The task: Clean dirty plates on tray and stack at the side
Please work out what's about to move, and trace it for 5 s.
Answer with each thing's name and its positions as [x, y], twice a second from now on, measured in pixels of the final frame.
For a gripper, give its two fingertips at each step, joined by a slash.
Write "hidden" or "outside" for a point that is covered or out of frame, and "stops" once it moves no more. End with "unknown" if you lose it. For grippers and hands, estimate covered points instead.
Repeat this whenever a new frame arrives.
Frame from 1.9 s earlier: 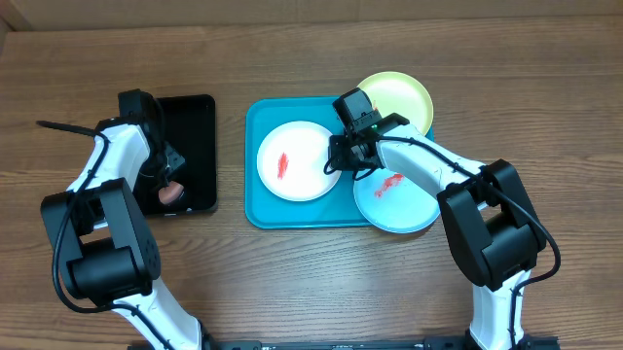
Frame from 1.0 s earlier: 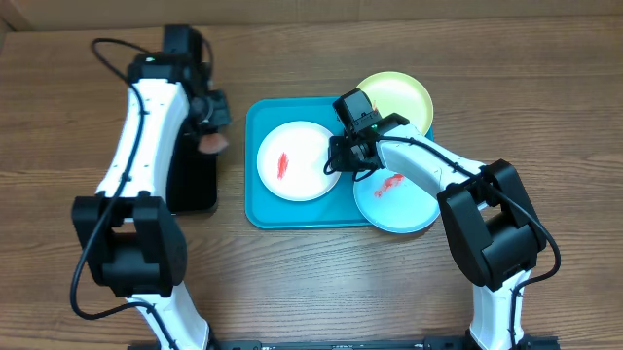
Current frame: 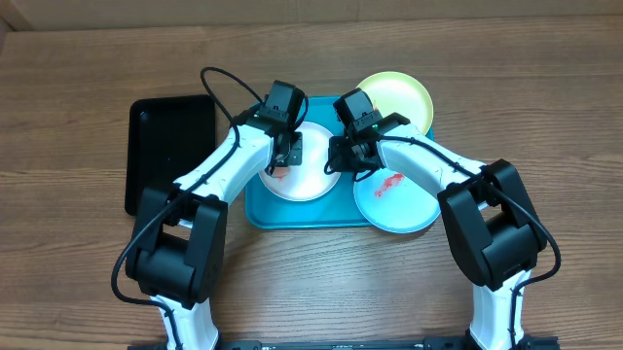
pink sponge: [278, 168] [289, 172] [279, 175] [285, 176] [281, 177] [294, 179] [285, 178] [290, 178] [280, 168] [269, 151] [258, 134]
white plate: [299, 160] [299, 160] [299, 161] [298, 163] [297, 164] [297, 165] [297, 165] [297, 166] [299, 169] [312, 166] [325, 163]
robot's left gripper: [279, 154]/[279, 154] [296, 159]/[296, 159] [272, 165]/[272, 165] [301, 163]/[301, 163] [264, 165]/[264, 165] [310, 168]/[311, 168] [270, 160]/[270, 160] [309, 169]/[309, 169] [276, 139]/[276, 139] [264, 116]/[265, 116] [260, 115]/[261, 115]
robot's right gripper: [340, 162]/[342, 162] [340, 162]/[342, 162] [340, 162]/[342, 162] [339, 167]/[342, 167] [336, 169]/[339, 169] [337, 170]/[339, 170] [338, 170]/[340, 170] [338, 170]/[341, 170] [339, 171]/[340, 171] [351, 174]/[352, 174] [368, 151]/[368, 151]

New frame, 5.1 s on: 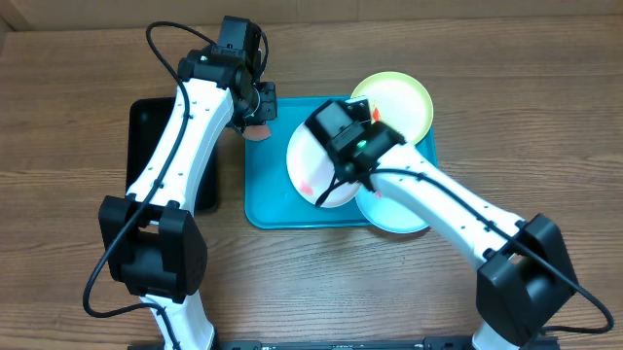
white plate: [327, 162] [325, 132] [337, 118] [342, 120] [380, 120] [506, 101] [524, 137] [508, 152] stops
robot's right gripper: [368, 152]/[368, 152] [366, 138]/[366, 138] [375, 122]/[375, 122] [371, 137]/[371, 137] [436, 119]/[436, 119] [564, 133]/[564, 133] [553, 172]/[553, 172] [537, 179]/[541, 185] [511, 162]/[522, 172] [454, 186]/[468, 193] [446, 206]/[461, 213]

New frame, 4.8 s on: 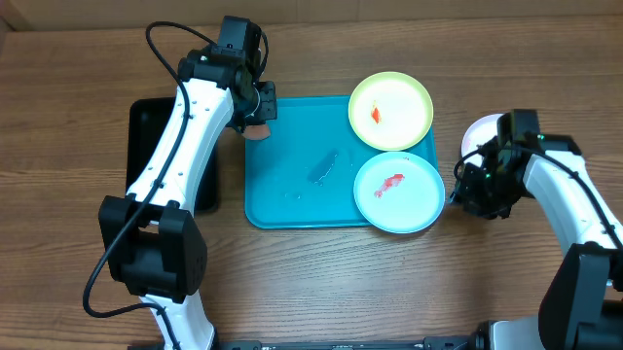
light blue plate: [399, 192] [399, 192] [399, 192] [399, 192] [393, 200] [352, 192] [320, 184] [309, 186] stops
robot's right gripper: [449, 201]/[463, 208] [444, 205]/[459, 211] [440, 194]/[454, 201] [439, 206]/[448, 210] [441, 211]/[441, 211] [393, 191]/[393, 191] [359, 182]/[359, 182] [343, 164]/[351, 162] [349, 173]/[372, 174] [355, 172]/[370, 175] [352, 177]/[365, 179]

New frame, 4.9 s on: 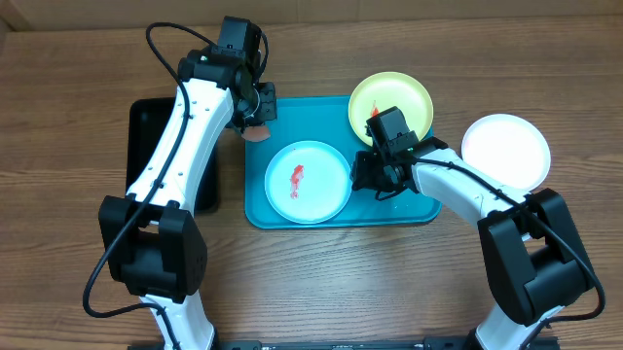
pink sponge: [256, 130] [266, 133] [276, 142] [289, 170] [298, 182] [300, 183] [303, 184] [302, 183] [290, 177] [302, 188] [299, 189]
robot's left gripper: [260, 116]/[260, 116] [262, 117]/[262, 117] [282, 122]/[282, 122] [297, 164]/[297, 164] [301, 171]/[302, 171] [309, 159]/[309, 159] [291, 163]/[291, 163] [317, 173]/[317, 173] [294, 163]/[294, 163] [306, 176]/[306, 176] [290, 177]/[290, 177]
robot's right gripper: [353, 176]/[366, 179] [343, 183]/[353, 184] [349, 178]/[350, 178] stops

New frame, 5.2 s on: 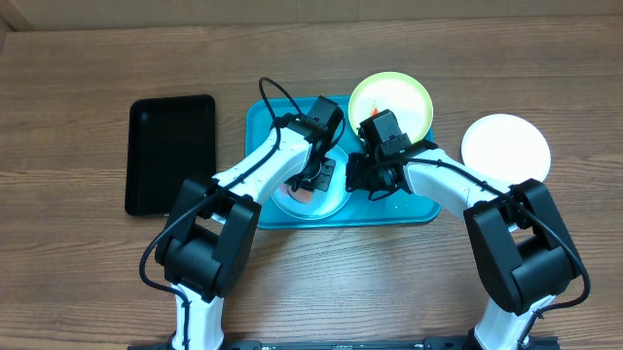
pink sponge: [300, 192] [308, 184] [309, 177] [309, 171] [302, 169] [299, 168] [307, 173] [310, 176] [306, 176] [302, 175] [301, 173]
robot's left gripper: [310, 184]/[310, 184] [309, 159]/[309, 159] [314, 164]/[315, 164] [320, 160]/[320, 160] [294, 163]/[294, 163] [303, 155]/[304, 155] [323, 163]/[323, 163] [291, 161]/[291, 161] [300, 153]/[301, 153] [318, 157]/[319, 157] [298, 163]/[299, 163]

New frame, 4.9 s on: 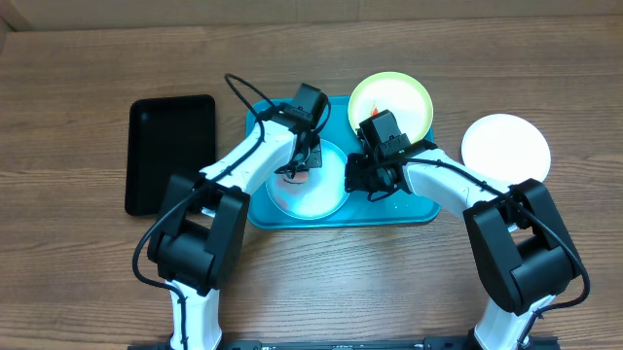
pink sponge: [296, 175] [313, 166] [296, 171] [301, 171] [306, 170] [297, 172] [304, 183] [298, 191] [295, 188] [299, 177] [276, 171]
robot's left gripper: [296, 164]/[296, 164] [322, 153]/[322, 153] [301, 158]/[301, 158] [311, 146]/[311, 146] [316, 151]/[316, 151] [300, 159]/[300, 159] [285, 175]/[285, 174] [305, 182]/[305, 182] [291, 174]/[291, 174] [310, 166]/[310, 166] [274, 133]/[274, 133]

